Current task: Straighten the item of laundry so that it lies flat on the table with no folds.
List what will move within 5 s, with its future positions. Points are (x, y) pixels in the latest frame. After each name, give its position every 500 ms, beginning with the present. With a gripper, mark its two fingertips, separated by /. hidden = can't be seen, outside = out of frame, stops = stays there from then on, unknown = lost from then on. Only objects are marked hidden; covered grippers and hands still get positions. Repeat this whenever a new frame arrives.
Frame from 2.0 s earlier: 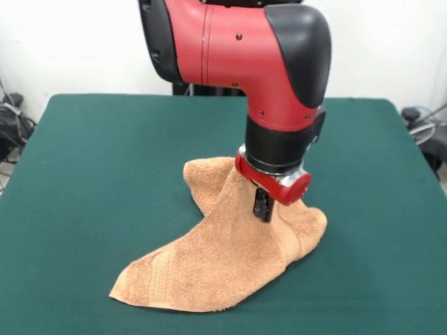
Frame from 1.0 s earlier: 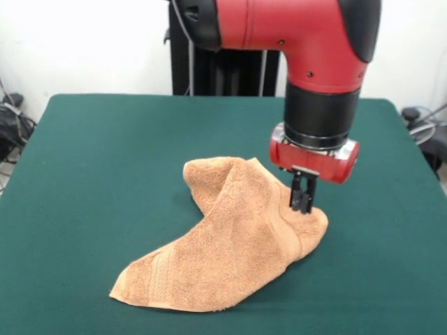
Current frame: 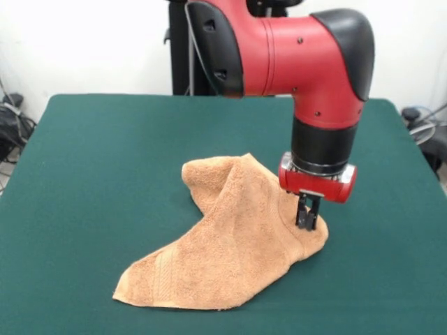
orange towel: (229, 240) (230, 239) (231, 240) (250, 241) (288, 239) (283, 241) (256, 250) (251, 251) (288, 244) (305, 242) (305, 242)
gripper: (310, 228)/(310, 228) (309, 230)/(309, 230) (309, 231)/(309, 231) (327, 229)/(327, 229) (372, 222)/(372, 222) (367, 224)/(367, 224) (331, 232)/(331, 232) (328, 233)/(328, 233) (366, 226)/(366, 226) (429, 211)/(429, 211) (417, 210)/(417, 210)

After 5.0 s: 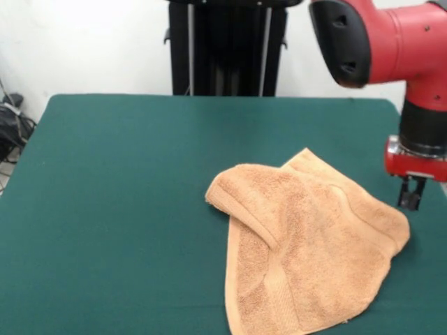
gripper: (417, 210)/(417, 210) (411, 187)/(411, 187) (416, 176)/(416, 176) (377, 193)/(377, 193) (350, 203)/(350, 203) (348, 215)/(348, 215) (340, 223)/(340, 223) (336, 243)/(336, 243) stops

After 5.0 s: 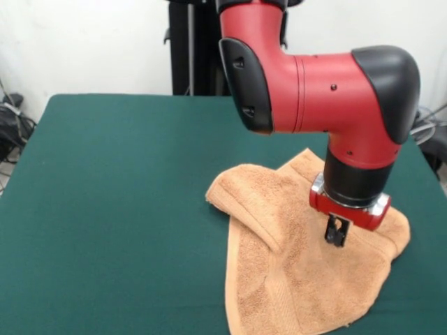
orange towel: (305, 244) (317, 243) (329, 243) (334, 243) stops
gripper: (339, 244)/(339, 244) (356, 244)/(356, 244) (386, 244)/(386, 244) (387, 244)/(387, 244) (384, 244)/(384, 244) (388, 241)/(388, 241) (402, 240)/(402, 240) (405, 239)/(405, 239) (405, 238)/(405, 238) (404, 220)/(404, 220) (394, 210)/(394, 210)

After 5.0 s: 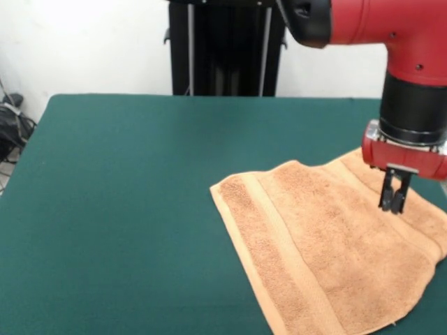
orange towel: (336, 243) (336, 243) (336, 243) (336, 243) (336, 243) (334, 243) (331, 243) (325, 243) stops
gripper: (398, 211)/(398, 211) (373, 212)/(373, 212) (343, 214)/(343, 214) (318, 212)/(318, 212) (296, 220)/(296, 220) (290, 223)/(290, 223) (287, 224)/(287, 224) (263, 222)/(263, 222) (214, 211)/(214, 211) (209, 209)/(209, 209) (233, 207)/(233, 207)

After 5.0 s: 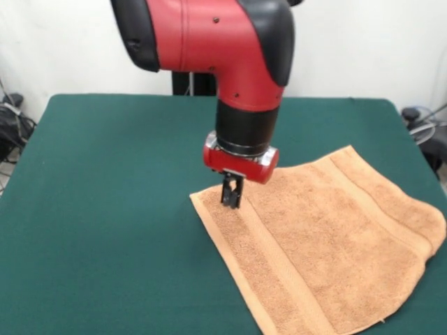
gripper: (232, 207)/(232, 207) (246, 199)/(246, 199) (253, 201)/(253, 201) (276, 206)/(276, 206) (284, 210)/(284, 210) (282, 212)/(282, 212) (279, 213)/(279, 213) (258, 213)/(258, 213) (249, 202)/(249, 202) (267, 199)/(267, 199) (291, 201)/(291, 201)

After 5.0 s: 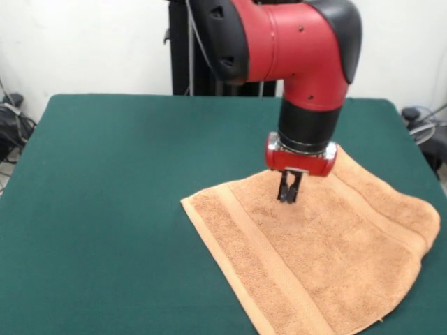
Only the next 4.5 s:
orange towel: (314, 243) (312, 243) (312, 244) (300, 244) (286, 244) (278, 244) (271, 243) (237, 240) (222, 239) (221, 239)
gripper: (290, 201)/(290, 201) (275, 206)/(275, 206) (274, 207)/(274, 207) (264, 210)/(264, 210) (239, 212)/(239, 212) (234, 213)/(234, 213) (226, 213)/(226, 213) (193, 214)/(193, 214) (176, 209)/(176, 209) (203, 178)/(203, 178)

